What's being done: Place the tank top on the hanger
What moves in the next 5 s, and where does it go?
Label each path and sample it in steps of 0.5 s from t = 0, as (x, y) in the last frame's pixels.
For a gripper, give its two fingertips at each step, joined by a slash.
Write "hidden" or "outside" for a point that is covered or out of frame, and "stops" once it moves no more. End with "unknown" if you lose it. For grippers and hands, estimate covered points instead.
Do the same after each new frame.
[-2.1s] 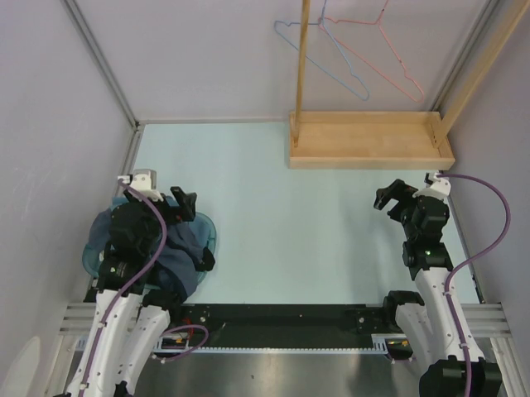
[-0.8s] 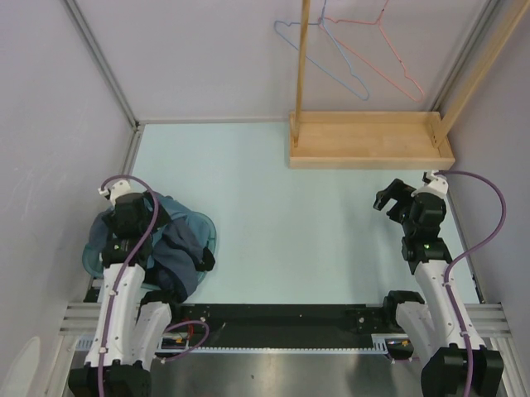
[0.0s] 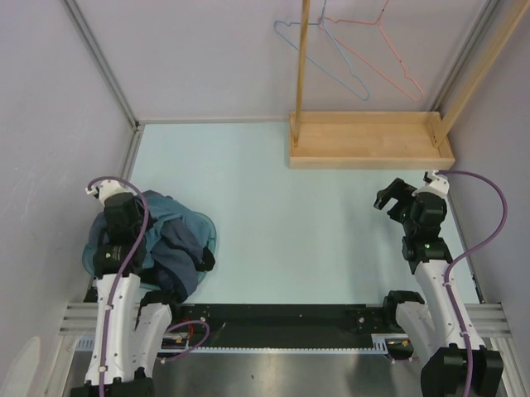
blue tank top: (160, 222) (141, 207) (146, 196) (225, 175) (302, 218) (297, 231) stops
blue wire hanger: (324, 46) (324, 46) (324, 46) (324, 46) (324, 46) (324, 46) (324, 46) (324, 46) (323, 46) (321, 45) (334, 37)
robot's left gripper: (141, 212)/(141, 212) (115, 160)/(115, 160) (97, 101)/(97, 101) (236, 91)/(236, 91) (271, 172)/(283, 178) (241, 169)/(268, 181) (237, 182)/(262, 194) (243, 182)/(266, 196) stops
robot's right gripper: (380, 192)/(406, 204) (381, 190)/(407, 202) (381, 188)/(407, 200) (380, 185)/(407, 196) (381, 186)/(408, 197) (354, 170)/(383, 169) (331, 64)/(366, 54) (339, 58)/(365, 50) (331, 66)/(340, 63) (334, 63)/(334, 63) (345, 48)/(345, 48)

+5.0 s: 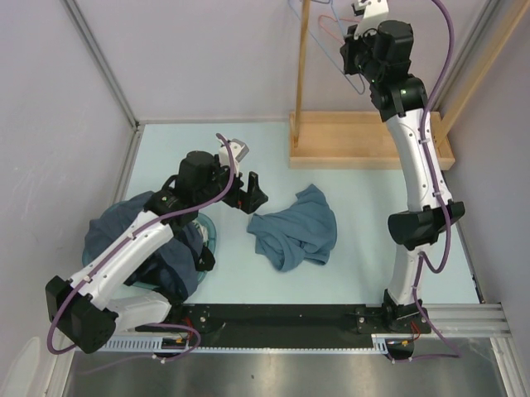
blue tank top: (297, 231) (297, 231) (297, 231) (297, 231) (297, 229) (296, 224) (286, 222) stops
blue wire hanger: (331, 35) (356, 55) (363, 126) (361, 157) (359, 164) (341, 160) (319, 168) (306, 205) (293, 217) (279, 217) (277, 211)
robot's left gripper: (244, 184)/(267, 197) (244, 185)/(267, 198) (266, 223)/(287, 238) (280, 258)/(298, 268) (291, 260)/(296, 263) (261, 192)/(261, 192) (229, 187)/(229, 187) (220, 185)/(220, 185) (226, 187)/(226, 187) (238, 186)/(238, 186) (237, 182)/(237, 182)
robot's right gripper: (344, 49)/(344, 48) (365, 60)/(366, 60) (373, 148)/(373, 148) (371, 181)/(371, 181) (369, 183)/(369, 183) (358, 183)/(358, 183) (337, 188)/(337, 187) (326, 227)/(326, 227) (314, 229)/(314, 229) (298, 231)/(298, 231) (293, 224)/(293, 223)

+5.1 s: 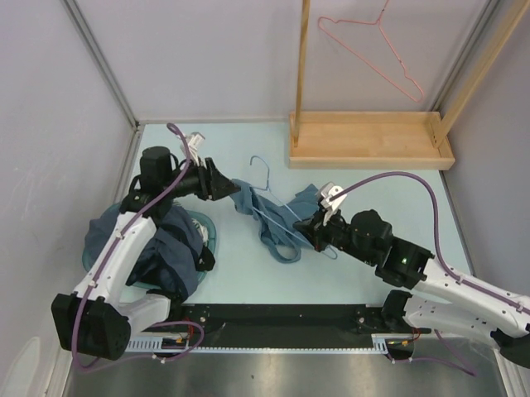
blue tank top: (283, 220) (282, 220) (282, 223) (279, 228) (275, 231) (273, 234) (271, 232) (268, 232) (266, 232) (264, 229) (272, 225)
blue wire hanger: (277, 210) (277, 205) (272, 208) (263, 214) (261, 217) (259, 213) (253, 199) (246, 197) (243, 196) (247, 200) (254, 203)
robot's left gripper: (230, 185)/(240, 187) (201, 177)/(224, 186) (216, 182)/(233, 203) (242, 193)/(249, 214) (251, 210)/(251, 210) (251, 210)/(251, 210) (250, 191)/(250, 191) (241, 189)/(241, 189) (239, 189)/(239, 189) (242, 193)/(242, 193) (246, 198)/(246, 198)
robot's right gripper: (294, 224)/(294, 223) (297, 221)/(297, 221) (295, 218)/(295, 217) (294, 224)/(294, 224) (294, 222)/(294, 222) (307, 200)/(316, 186) (315, 200)/(333, 190) (273, 276)/(292, 263) (279, 267)/(288, 263) (307, 232)/(307, 232) (332, 215)/(332, 215)

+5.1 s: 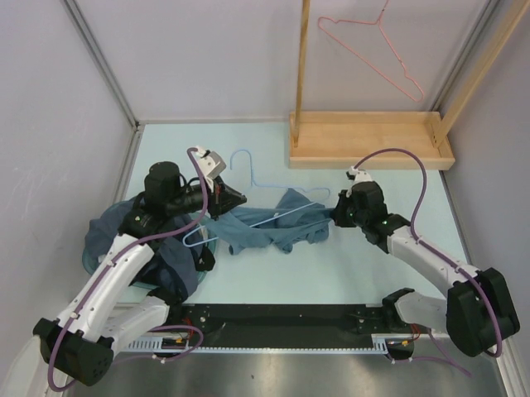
blue tank top: (272, 224) (277, 223) (277, 222) (276, 222) (274, 222) (272, 224) (272, 228) (271, 233) (268, 235) (270, 239) (287, 230)
blue wire hanger: (255, 203) (258, 205) (258, 205) (259, 205) (259, 207) (260, 209) (261, 218) (261, 229) (258, 231) (260, 225) (292, 203)
robot's left gripper: (246, 198)/(246, 198) (247, 199)/(247, 199) (248, 200)/(248, 200) (248, 200)/(248, 200) (250, 202)/(250, 202) (251, 203)/(251, 203) (254, 212)/(254, 212) (255, 227)/(255, 227) (252, 228)/(252, 228) (248, 221)/(248, 221) (237, 185)/(250, 211)
robot's right gripper: (333, 214)/(333, 214) (342, 197)/(342, 197) (342, 191)/(342, 191) (325, 201)/(325, 201) (304, 192)/(304, 192) (296, 196)/(300, 194) (298, 199)/(319, 182) (306, 228)/(314, 209) (299, 245)/(304, 228) (298, 240)/(298, 240) (308, 225)/(309, 224)

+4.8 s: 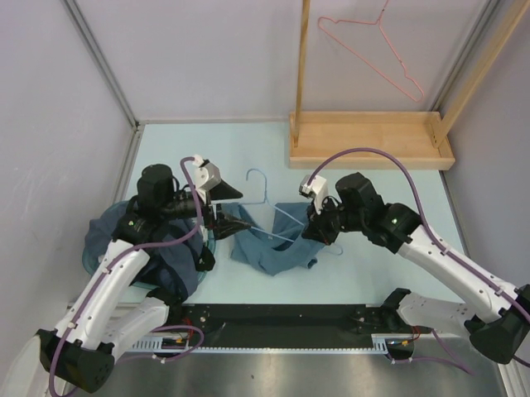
blue tank top: (274, 241) (304, 216) (323, 179) (334, 135) (333, 107) (327, 103) stops
blue wire hanger: (267, 217) (325, 186) (343, 144) (346, 84) (344, 43) (338, 41) (332, 41) (333, 45) stops
robot's left gripper: (243, 196)/(251, 224) (222, 174)/(243, 197) (220, 173)/(241, 195) (219, 173)/(241, 195) (219, 173)/(240, 195) (219, 173)/(240, 195) (219, 173)/(240, 195) (219, 174)/(240, 195) (219, 174)/(240, 195) (213, 171)/(237, 190) (201, 169)/(229, 183)
robot's right gripper: (303, 234)/(303, 234) (338, 209)/(338, 209) (360, 180)/(360, 180) (360, 105)/(361, 105) (358, 68)/(359, 68) (349, 67)/(349, 67) (346, 66)/(346, 66) (338, 74)/(347, 72) (346, 73)/(379, 68) (329, 154)/(362, 150) (297, 197)/(322, 195)

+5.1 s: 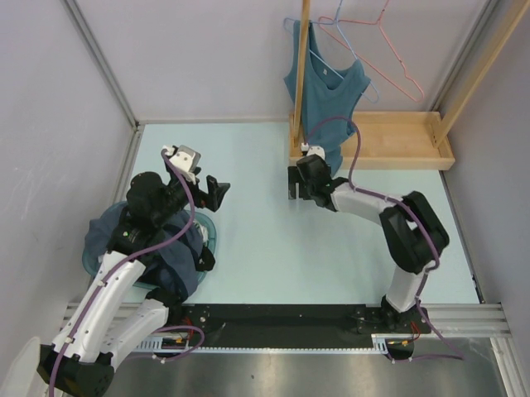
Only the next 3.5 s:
blue tank top: (324, 105) (324, 105) (324, 105) (329, 98) (329, 91) (328, 95) stops
robot's left gripper: (201, 169)/(229, 183) (201, 169)/(229, 183) (201, 169)/(229, 184) (200, 169)/(228, 184) (200, 169)/(228, 184) (198, 169)/(226, 182) (170, 180)/(200, 184) (157, 187)/(188, 188)
robot's right gripper: (293, 191)/(317, 189) (304, 178)/(322, 179) (309, 177)/(312, 177) (318, 155)/(318, 155) (314, 113)/(336, 115) (301, 143)/(325, 141) (301, 187)/(326, 179) (368, 182)/(395, 186)

